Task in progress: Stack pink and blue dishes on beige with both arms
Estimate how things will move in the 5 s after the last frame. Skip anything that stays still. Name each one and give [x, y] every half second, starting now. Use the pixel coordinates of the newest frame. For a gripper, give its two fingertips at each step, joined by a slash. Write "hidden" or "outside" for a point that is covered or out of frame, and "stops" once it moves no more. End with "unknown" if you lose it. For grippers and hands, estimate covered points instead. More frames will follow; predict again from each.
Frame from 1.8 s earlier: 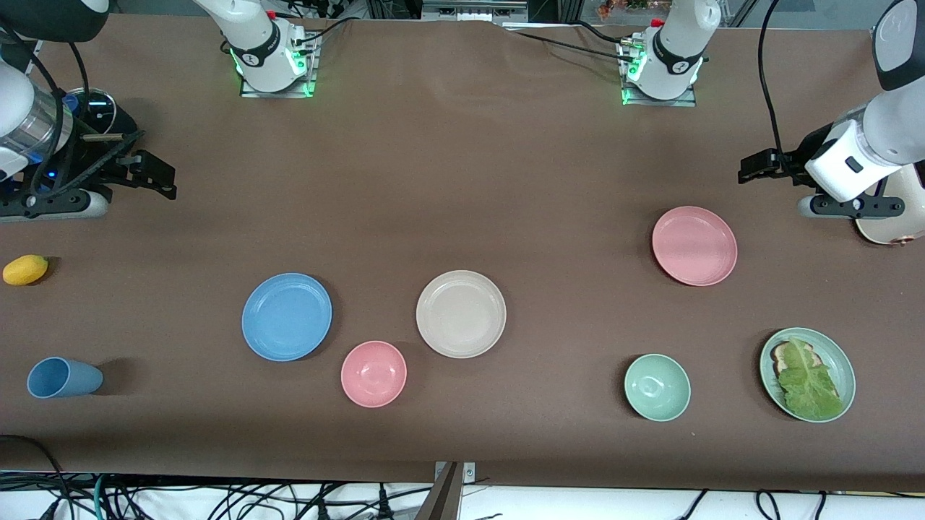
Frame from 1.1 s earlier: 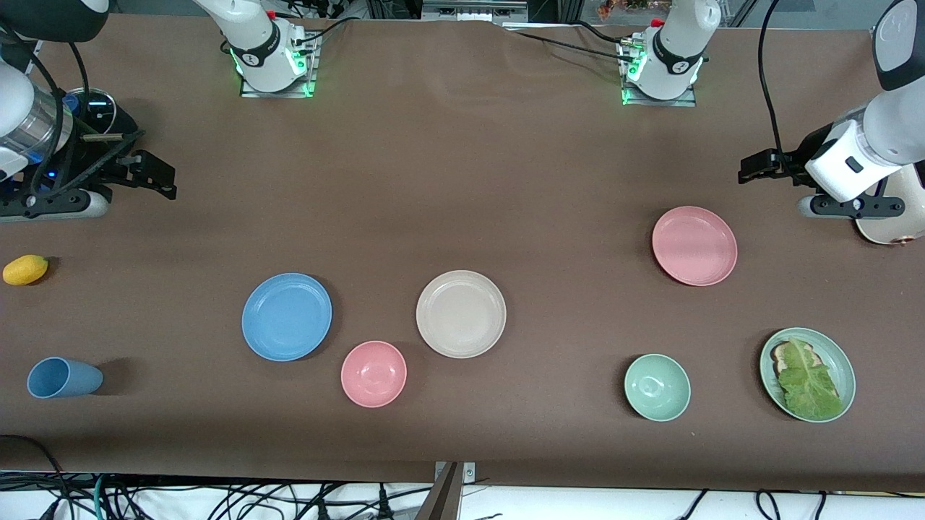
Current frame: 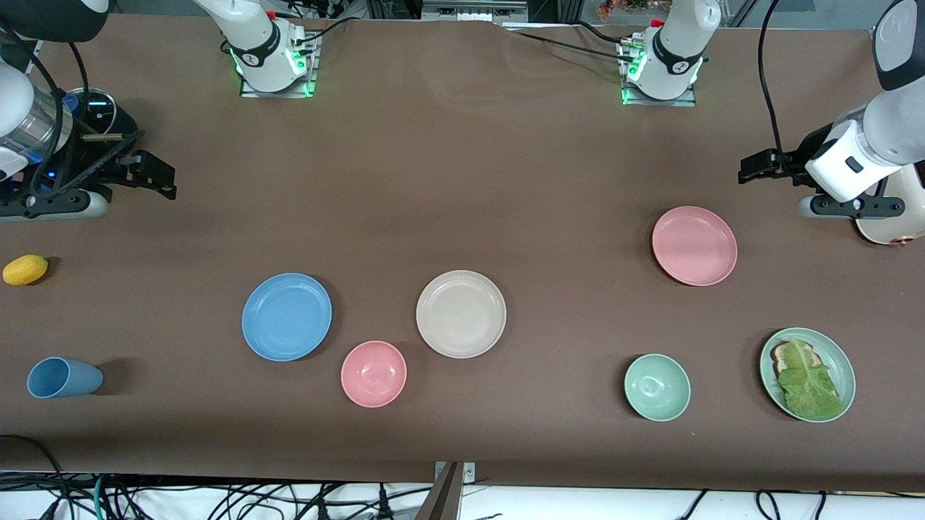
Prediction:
robot's left gripper: [741, 178]/[791, 180] [741, 178]/[791, 180] [741, 178]/[791, 180] [741, 178]/[792, 180] [732, 200]/[781, 202] [709, 222]/[754, 224] [723, 251]/[761, 254] [726, 247]/[757, 257] [717, 243]/[745, 254] [715, 245]/[736, 253] [722, 249]/[724, 250]
robot's right gripper: [113, 198]/[171, 195] [111, 198]/[170, 195] [111, 198]/[170, 195] [112, 198]/[170, 195] [111, 198]/[170, 195] [112, 200]/[170, 197] [111, 200]/[169, 197] [106, 204]/[164, 202] [106, 208]/[164, 206] [132, 237]/[185, 235] [166, 274]/[214, 272]

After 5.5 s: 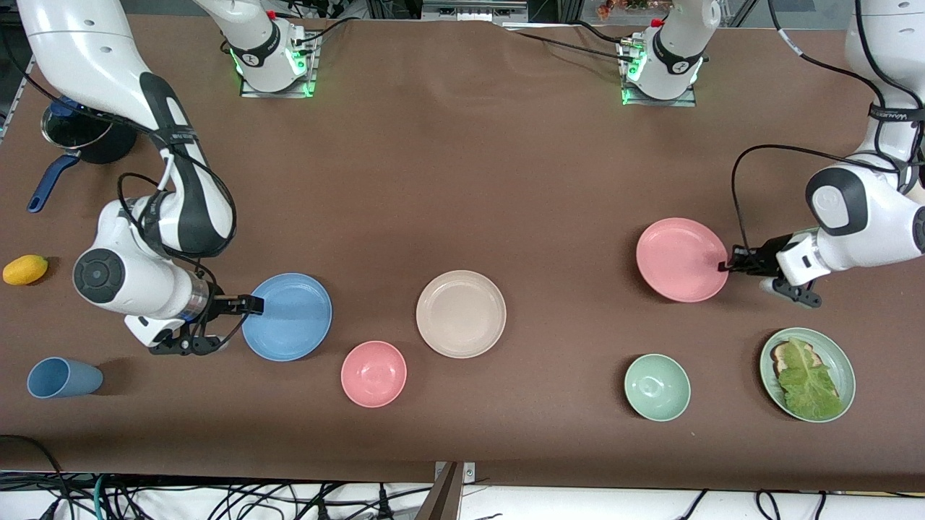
pink plate: [682, 260] [591, 280] [519, 300] [487, 306] [476, 309] [468, 311] [461, 313] [461, 313] [461, 313] hidden hidden
blue plate: [286, 316] [286, 316] [287, 316] [291, 316] [302, 317] [313, 317] [338, 316] [407, 310] [450, 314] [459, 315] [460, 313]
robot's left gripper: [720, 268]/[722, 269] [628, 281]/[630, 281] [557, 291]/[559, 291] [524, 290]/[526, 289] [494, 282]/[496, 281] [494, 289]/[498, 287] [500, 302]/[518, 293] [568, 283]/[591, 278] [681, 260]/[712, 261] [731, 236]/[781, 239] [742, 220]/[796, 223]
robot's right gripper: [217, 312]/[258, 310] [229, 322]/[267, 320] [239, 320]/[261, 318] [250, 318]/[252, 318] [244, 324]/[246, 323] [243, 329]/[245, 329] [288, 316]/[290, 316] [360, 297]/[362, 298] [416, 298]/[417, 298] [411, 299]/[421, 302] [384, 296]/[412, 305]

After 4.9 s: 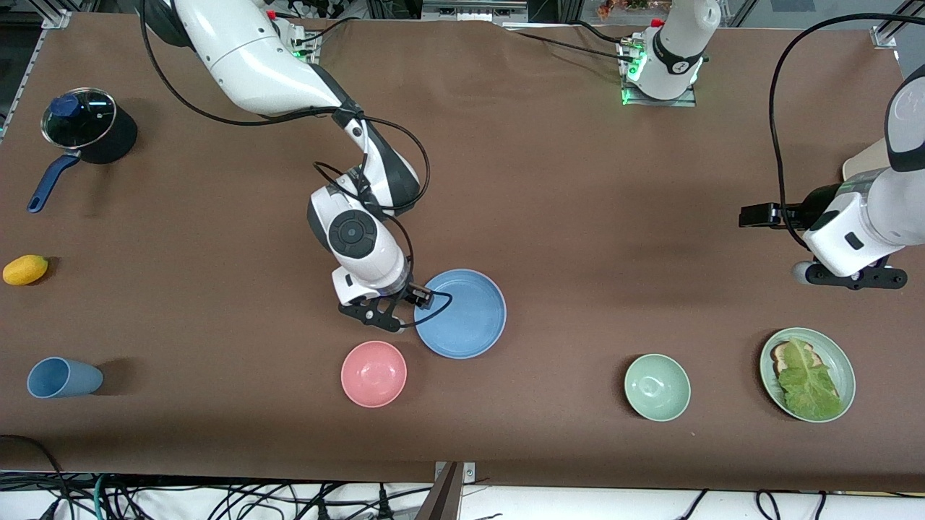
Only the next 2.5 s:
robot's left gripper: [742, 220]/[796, 223] [768, 213]/[823, 215] [768, 171]/[826, 175] [747, 159]/[801, 162] stops
robot's right gripper: [394, 295]/[421, 305] [305, 305]/[346, 311] [195, 264]/[247, 264] [158, 221]/[214, 219] [138, 212]/[194, 210] [130, 213]/[187, 211]

